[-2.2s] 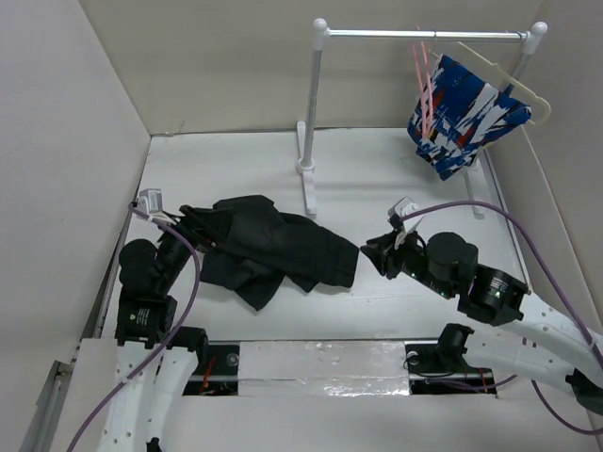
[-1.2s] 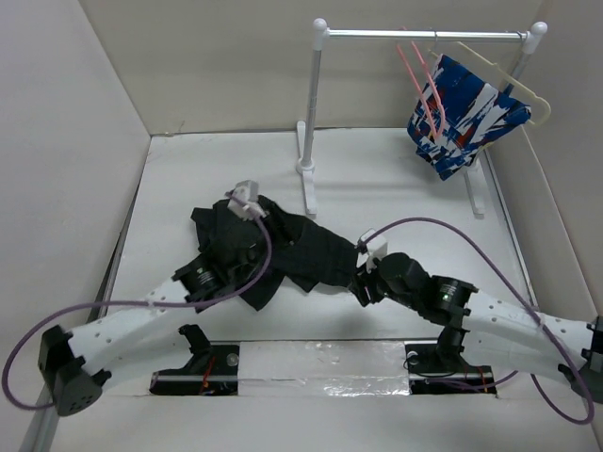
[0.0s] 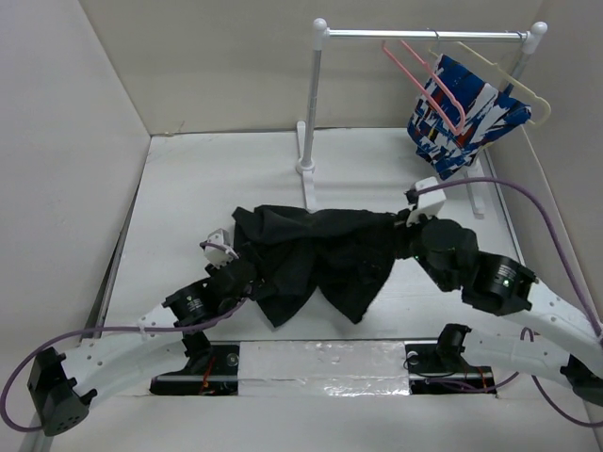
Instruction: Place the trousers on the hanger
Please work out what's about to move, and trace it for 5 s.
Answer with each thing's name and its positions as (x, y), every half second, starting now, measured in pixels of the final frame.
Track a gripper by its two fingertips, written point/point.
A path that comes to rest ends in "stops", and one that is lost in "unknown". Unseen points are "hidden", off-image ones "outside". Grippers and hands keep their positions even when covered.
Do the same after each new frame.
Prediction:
black trousers: (315, 256) (339, 256) (332, 250) (324, 263) (344, 273) (344, 265) (341, 266) (315, 245) (298, 231) (322, 256) (312, 258)
robot's left gripper: (248, 272)/(269, 261) (255, 282)/(277, 274) (247, 232)/(247, 232) (180, 170)/(188, 164) (228, 219)/(252, 208) (223, 250)/(246, 235) (209, 247)/(227, 230) (213, 177)/(213, 177) (155, 168)/(155, 168) (200, 232)/(204, 225) (190, 236)/(204, 213)
robot's right gripper: (389, 220)/(389, 220) (425, 211)/(425, 211) (407, 216)/(407, 216) (436, 201)/(436, 201) (460, 208)/(460, 208) (435, 206)/(435, 206) (432, 205)/(432, 205) (435, 197)/(435, 197) (449, 200)/(449, 200) (445, 212)/(445, 212) (439, 215)/(439, 215)

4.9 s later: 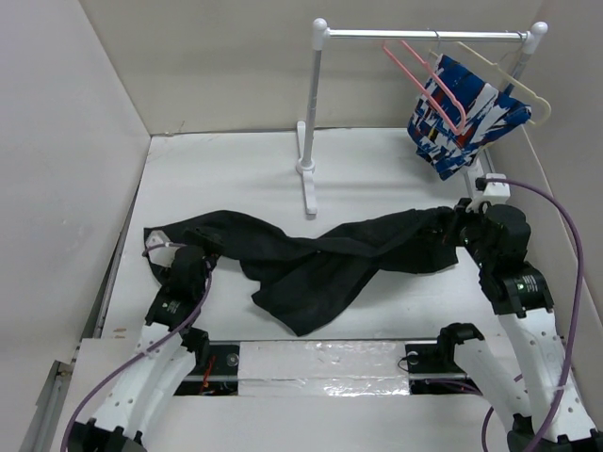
black trousers: (313, 257) (311, 260) (311, 259) (311, 258) (311, 238) (344, 274) (358, 232) (356, 232) (356, 232) (354, 232) (341, 236)
robot's left gripper: (199, 258)/(213, 236) (164, 214)/(176, 190) (159, 234)/(174, 214) (165, 220)/(165, 220) (101, 134)/(101, 134) (133, 162)/(133, 162) (176, 141)/(181, 134) (241, 206)/(255, 196) (267, 243)/(281, 234) (279, 233)/(279, 232) (261, 228)/(262, 227)
robot's right gripper: (443, 214)/(443, 214) (430, 221)/(430, 221) (420, 223)/(420, 223) (420, 219)/(420, 219) (467, 204)/(467, 204) (437, 223)/(437, 223) (479, 210)/(479, 210) (452, 185)/(472, 195) (385, 226)/(397, 224) (350, 238)/(367, 233) (369, 226)/(383, 227)

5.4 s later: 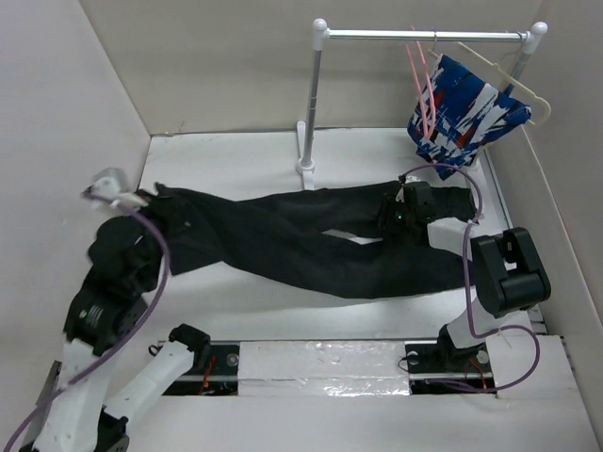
black trousers: (330, 239) (325, 251) (324, 254) (323, 252) (321, 248) (318, 245) (318, 245) (318, 244) (315, 237) stops
robot's left gripper: (179, 194)/(179, 194) (107, 265)/(126, 239) (177, 227)/(200, 207) (165, 223)/(182, 204) (169, 213)/(169, 213) (158, 165)/(175, 148) (157, 214)/(172, 194) (153, 276)/(164, 254) (161, 244)/(161, 244) (152, 232)/(168, 210) (153, 273)/(162, 248)
robot's right gripper: (374, 222)/(389, 224) (379, 211)/(401, 212) (405, 208)/(405, 208) (387, 241)/(391, 240) (383, 245)/(389, 243) (381, 240)/(398, 239) (368, 244)/(369, 243) (357, 256)/(371, 249) (362, 260)/(374, 255) (369, 256)/(378, 253) (376, 260)/(377, 259)

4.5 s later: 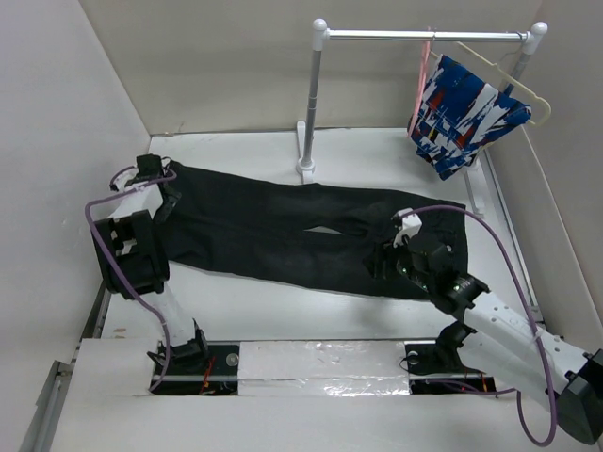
black trousers: (313, 234) (313, 234) (313, 234) (314, 234) (316, 235) (320, 233) (327, 228) (331, 226) (325, 229) (317, 233) (320, 226)
robot's left gripper: (152, 230)/(168, 208) (152, 269)/(161, 245) (151, 276)/(155, 255) (151, 231)/(151, 231) (157, 223)/(157, 223) (176, 225)/(176, 225) (181, 227)/(181, 227) (177, 227)/(177, 227) (144, 224)/(144, 224) (149, 220)/(149, 220) (160, 206)/(160, 206)
robot's right gripper: (365, 257)/(381, 253) (377, 259)/(377, 259) (366, 271)/(380, 266) (396, 252)/(420, 258) (450, 250)/(470, 269) (453, 249)/(453, 250) (467, 218)/(488, 236) (462, 257)/(470, 267) (497, 241)/(497, 241) (496, 245)/(496, 245) (485, 215)/(485, 215)

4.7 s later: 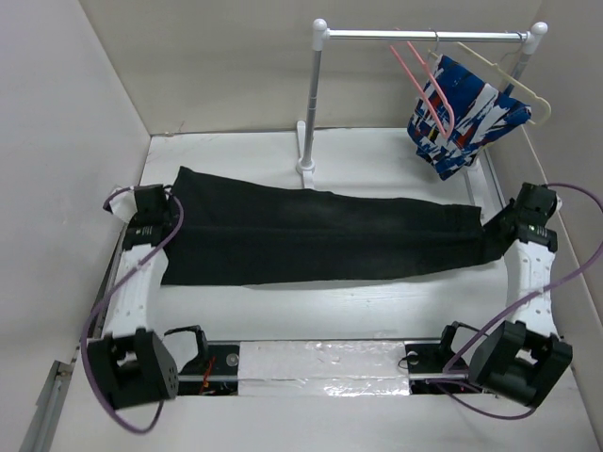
black trousers: (315, 234) (324, 221) (331, 213) (332, 212) (332, 212) (330, 210) (330, 220) (327, 234) (324, 241) (314, 239) (292, 234)
robot's left gripper: (162, 225)/(162, 225) (159, 186)/(159, 186) (175, 163)/(175, 163) (165, 174)/(182, 158) (180, 231)/(195, 209) (184, 229)/(197, 207) (183, 218)/(183, 218) (167, 245)/(174, 235) (194, 204)/(199, 199) (294, 230)/(294, 230) (301, 250)/(301, 250)
robot's right gripper: (492, 230)/(492, 230) (481, 210)/(481, 210) (468, 197)/(468, 197) (461, 184)/(481, 204) (452, 242)/(464, 257) (459, 233)/(466, 247) (455, 239)/(455, 240) (474, 256)/(476, 260) (475, 259)/(486, 283) (461, 240)/(461, 240) (422, 208)/(422, 208)

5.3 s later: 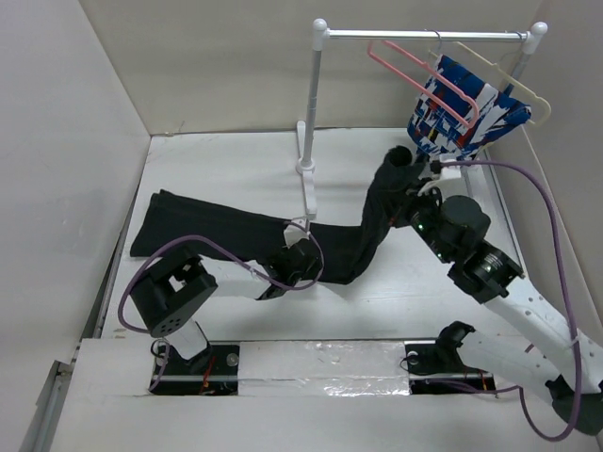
black trousers: (285, 230) (311, 227) (316, 228) (263, 239) (264, 242) (267, 242) (271, 241) (279, 243) (274, 243) stops
robot's left gripper: (316, 264)/(316, 264) (361, 267)/(361, 267) (291, 206)/(306, 201) (188, 185)/(203, 178) (192, 205)/(208, 195) (224, 240)/(239, 229) (209, 251)/(219, 237) (225, 218)/(225, 218) (306, 220)/(306, 220) (320, 230)/(332, 236) (313, 227)/(324, 231)
robot's right gripper: (380, 188)/(381, 188) (384, 165)/(385, 165) (360, 159)/(360, 159) (222, 174)/(234, 168) (284, 233)/(285, 233) (342, 274)/(366, 271) (354, 267)/(354, 267) (366, 237)/(367, 237) (437, 79)/(445, 78) (455, 85)/(486, 82) (445, 102)/(447, 102)

